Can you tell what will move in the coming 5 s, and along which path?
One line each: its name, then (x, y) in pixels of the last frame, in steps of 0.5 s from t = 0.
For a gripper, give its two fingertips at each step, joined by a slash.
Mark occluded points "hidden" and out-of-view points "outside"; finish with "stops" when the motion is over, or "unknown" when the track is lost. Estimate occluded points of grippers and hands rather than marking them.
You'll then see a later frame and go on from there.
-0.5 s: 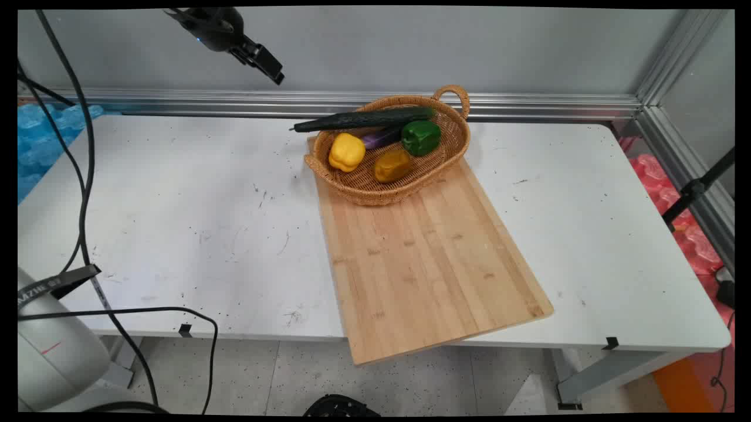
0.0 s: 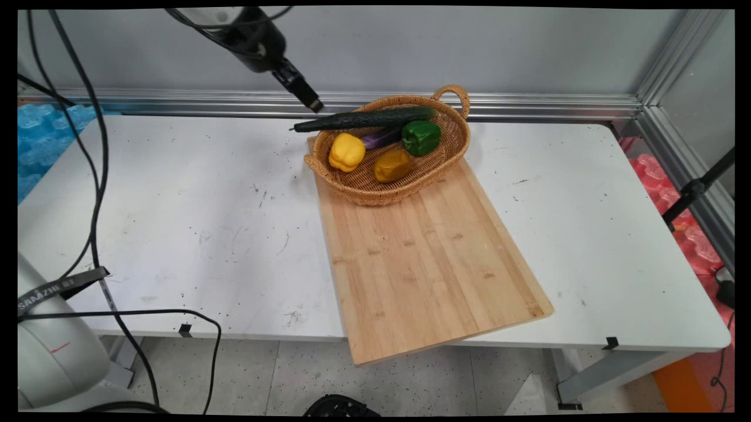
brown potato: (394, 164) (394, 164) (394, 164) (392, 163) (390, 161) (389, 159) (401, 145) (424, 153) (457, 191) (480, 240) (492, 268)
robot gripper: (317, 111)/(322, 103) (350, 134)/(358, 118) (384, 156)/(394, 133) (391, 162)/(395, 139) (394, 166)/(390, 143) (397, 168)/(387, 147) (410, 157)/(399, 136) (431, 167)/(423, 145) (460, 207)/(456, 183) (483, 257)/(478, 231) (493, 285)/(489, 258)

